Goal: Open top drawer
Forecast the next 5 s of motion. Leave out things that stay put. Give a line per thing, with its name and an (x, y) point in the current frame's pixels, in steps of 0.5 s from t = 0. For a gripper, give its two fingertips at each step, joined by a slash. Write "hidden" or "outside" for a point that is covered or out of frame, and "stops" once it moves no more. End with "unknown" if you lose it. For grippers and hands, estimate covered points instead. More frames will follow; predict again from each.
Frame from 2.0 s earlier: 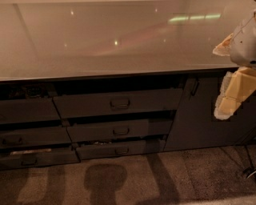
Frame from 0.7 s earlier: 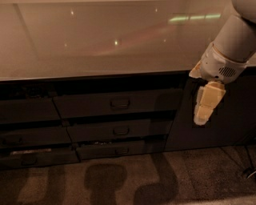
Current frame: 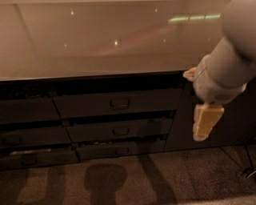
robot gripper: (184, 75)/(198, 139) (176, 79)/(193, 144) (174, 82)/(192, 144) (175, 85)/(192, 142) (175, 88)/(192, 141) (175, 88)/(191, 138) (176, 90)/(191, 137) (179, 85)/(193, 128) (180, 80)/(193, 123) (181, 86)/(194, 131) (183, 91)/(195, 139)

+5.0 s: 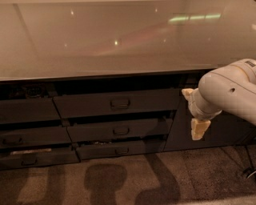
robot gripper: (183, 91)/(195, 139) (183, 92)/(194, 136) (184, 95)/(193, 136) (177, 96)/(187, 137) (157, 100)/(170, 141) (161, 103)/(175, 145) (164, 105)/(181, 148) (164, 104)/(181, 147) (166, 100)/(182, 143) (174, 89)/(185, 131) (178, 85)/(187, 125)

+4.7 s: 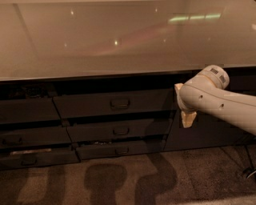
robot gripper: (176, 85)/(186, 127) (179, 85)/(188, 125) (179, 85)/(188, 124) (178, 85)/(187, 124) (174, 86)/(184, 123) (172, 86)/(182, 123) (173, 85)/(182, 121) (174, 85)/(182, 118) (174, 86)/(180, 114) (175, 89)/(178, 107) (175, 92)/(176, 99)

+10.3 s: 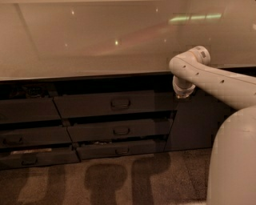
dark grey drawer: (119, 100) (119, 100) (119, 101) (119, 102) (119, 103) (119, 104) (119, 106) (119, 106) (119, 107) stops
robot gripper: (176, 89)/(177, 94) (176, 89)/(177, 94) (176, 90)/(178, 94) (177, 91)/(178, 96) (178, 93)/(180, 98) (178, 94)/(180, 99) (179, 97)/(180, 102) (179, 97)/(180, 102) (180, 99)/(181, 104) (180, 101)/(183, 107) (181, 102)/(183, 108)

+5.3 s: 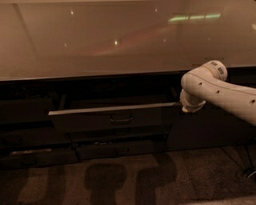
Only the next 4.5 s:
dark grey drawer: (119, 109) (119, 110) (119, 111) (119, 111) (119, 112) (119, 113) stops
robot gripper: (181, 102)/(183, 109) (181, 103)/(184, 110) (181, 105)/(184, 111) (181, 104)/(184, 111) (182, 104)/(185, 113) (182, 105)/(185, 115) stops

